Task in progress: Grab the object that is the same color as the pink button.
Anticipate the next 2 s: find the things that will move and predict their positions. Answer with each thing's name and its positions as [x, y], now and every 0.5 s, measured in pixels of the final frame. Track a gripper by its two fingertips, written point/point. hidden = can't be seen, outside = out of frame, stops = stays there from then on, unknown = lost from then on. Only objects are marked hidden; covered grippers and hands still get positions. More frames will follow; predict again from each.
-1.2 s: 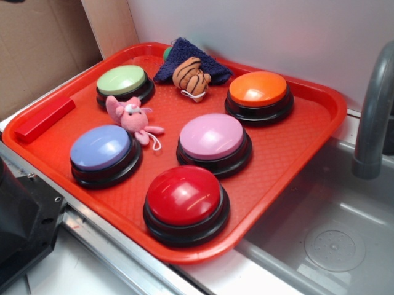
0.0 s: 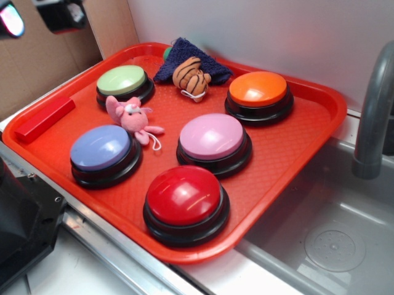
robot's right gripper: [24, 38]/[73, 31] [53, 75]/[101, 55] [79, 95]/[123, 74] [101, 117]/[142, 98] [109, 124]/[144, 108]

